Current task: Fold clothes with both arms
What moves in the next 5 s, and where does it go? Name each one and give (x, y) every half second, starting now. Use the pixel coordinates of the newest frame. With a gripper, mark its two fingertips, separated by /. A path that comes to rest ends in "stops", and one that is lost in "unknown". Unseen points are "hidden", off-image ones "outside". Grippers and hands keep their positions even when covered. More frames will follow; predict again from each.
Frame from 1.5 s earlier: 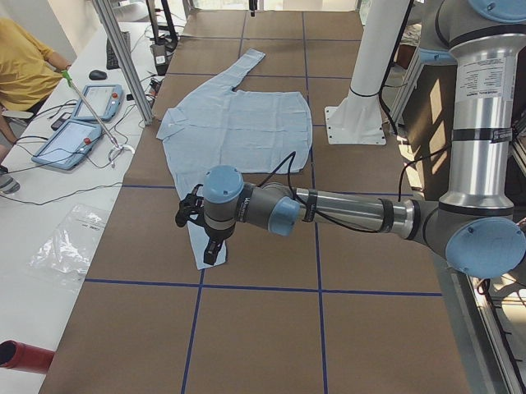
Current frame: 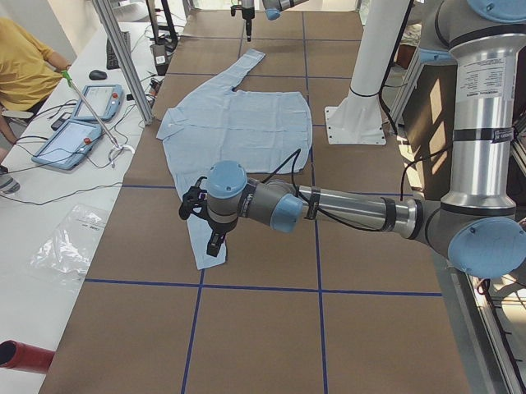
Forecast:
robot's left gripper: (215, 251)/(226, 224) (215, 244)/(223, 216) (214, 242)/(222, 215) (214, 243)/(223, 216) (215, 243)/(223, 216) (214, 242)/(223, 215) stops
robot's right gripper: (250, 42)/(250, 36) (250, 48)/(250, 43) (251, 50)/(252, 44) (252, 50)/(253, 45) (251, 51)/(252, 46) (252, 52)/(252, 47) (252, 52)/(253, 48) (253, 50)/(253, 50) (250, 49)/(250, 49) (242, 65)/(242, 65) (224, 91)/(224, 91)

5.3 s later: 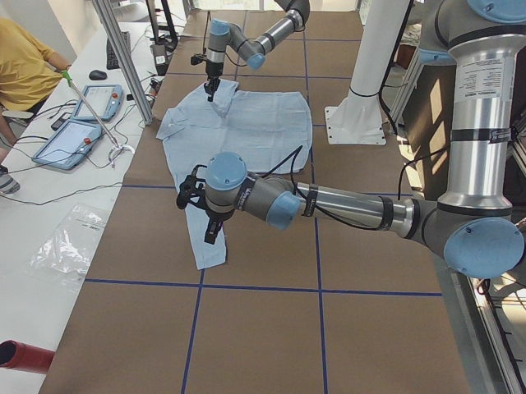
robot's left gripper: (212, 237)/(222, 211) (213, 235)/(223, 209) (209, 234)/(219, 208) (192, 223)/(199, 198) (200, 227)/(205, 205) (210, 256)/(213, 233) (221, 266)/(218, 243) (225, 264)/(221, 243) (226, 266)/(223, 249) (225, 258)/(225, 257) (212, 221)/(212, 221)
robot's right gripper: (211, 102)/(211, 102) (208, 116)/(208, 116) (210, 123)/(212, 122) (208, 125)/(218, 121) (214, 109)/(224, 105) (220, 94)/(229, 92) (224, 90)/(233, 88) (225, 89)/(234, 87) stops

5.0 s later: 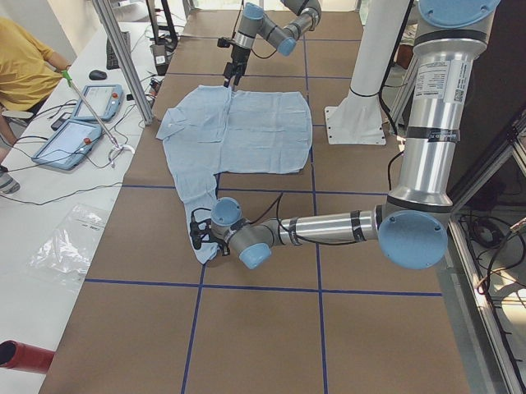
light blue shirt: (229, 143) (232, 138) (234, 132) stops
robot's left gripper: (210, 215)/(210, 215) (195, 143)/(195, 143) (215, 89)/(215, 89) (228, 80)/(227, 76) (235, 80)/(230, 64) (247, 93)/(244, 74) (248, 102)/(247, 83) (247, 105)/(246, 86) (247, 106)/(246, 87) stops
robot's right gripper: (227, 85)/(236, 84) (226, 72)/(234, 70) (226, 53)/(232, 49) (228, 46)/(234, 41) (230, 48)/(236, 44) (249, 70)/(257, 66) (281, 90)/(290, 85) (294, 96)/(303, 90) (296, 97)/(304, 91) (298, 96)/(302, 93) (298, 92)/(298, 92)

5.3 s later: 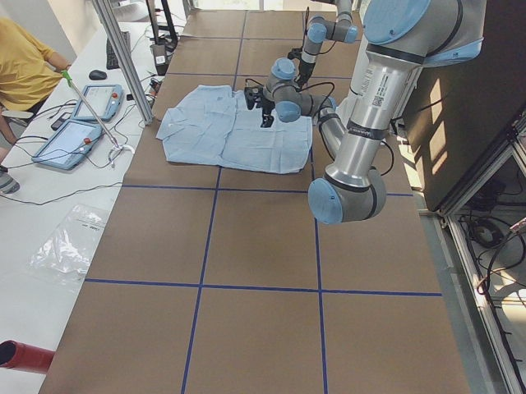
robot's left gripper: (261, 126)/(257, 108) (285, 161)/(280, 145) (294, 171)/(289, 157) (298, 172)/(293, 160) (299, 173)/(295, 163) (299, 174)/(296, 166) (299, 173)/(298, 169) (300, 166)/(300, 166) (305, 155)/(305, 155) (314, 147)/(314, 147) (315, 140)/(315, 140)
robot's right gripper: (298, 91)/(298, 91) (299, 92)/(299, 91) (300, 92)/(300, 92) (300, 92)/(300, 92) (300, 92)/(300, 92) (300, 92)/(300, 92) (300, 92)/(300, 92) (299, 91)/(299, 91) (301, 86)/(301, 86) (307, 82)/(307, 82) (304, 78)/(304, 78)

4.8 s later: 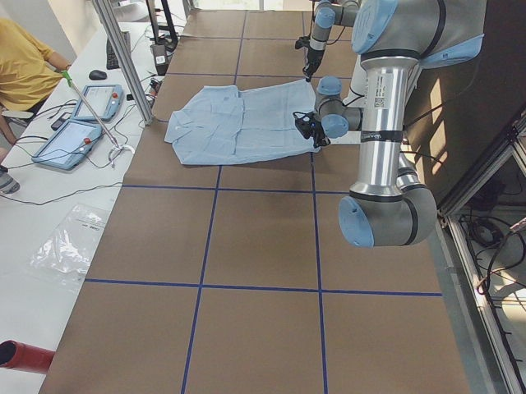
light blue shirt: (242, 125) (239, 125) (233, 125) (226, 125) (218, 125) (216, 125) stops
robot's left gripper: (317, 144)/(317, 144) (300, 135)/(300, 135) (268, 129)/(268, 129) (237, 128)/(237, 128) (209, 136)/(209, 135) (194, 143)/(194, 143) (190, 150)/(190, 150) (189, 152)/(189, 152) (188, 149)/(188, 149) (188, 152)/(188, 151) (189, 150)/(187, 146)
robot's right gripper: (307, 80)/(307, 80) (296, 75)/(296, 75) (276, 63)/(276, 63) (254, 58)/(254, 58) (232, 64)/(232, 64) (216, 70)/(217, 70) (211, 79)/(211, 79) (208, 83)/(208, 83) (207, 82)/(207, 82) (207, 82)/(207, 82) (204, 83)/(213, 79)

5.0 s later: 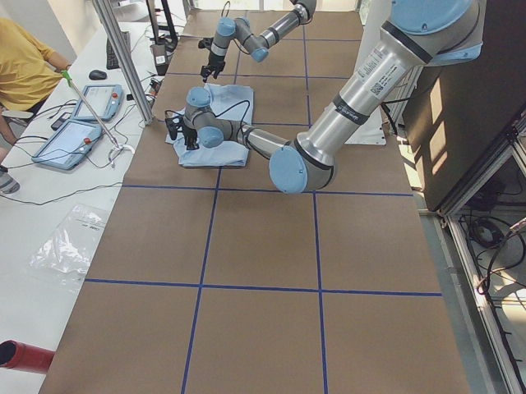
light blue shirt: (214, 126) (214, 126) (215, 125) (220, 123) (225, 120) (244, 114) (276, 105) (282, 104) stops
robot's left gripper: (189, 150)/(187, 146) (186, 154)/(183, 146) (185, 159)/(182, 150) (186, 160)/(182, 151) (186, 159)/(183, 151) (203, 138)/(200, 129) (230, 127)/(227, 118) (258, 129)/(252, 117) (271, 138)/(264, 127) (279, 142)/(272, 132) (274, 143)/(269, 136)
robot's right gripper: (206, 83)/(215, 79) (232, 84)/(243, 81) (241, 90)/(252, 86) (244, 93)/(251, 90) (253, 86)/(253, 86) (286, 77)/(286, 77) (328, 78)/(329, 77) (322, 79)/(329, 73) (277, 74)/(290, 71) (266, 72)/(280, 70) (264, 73)/(278, 70)

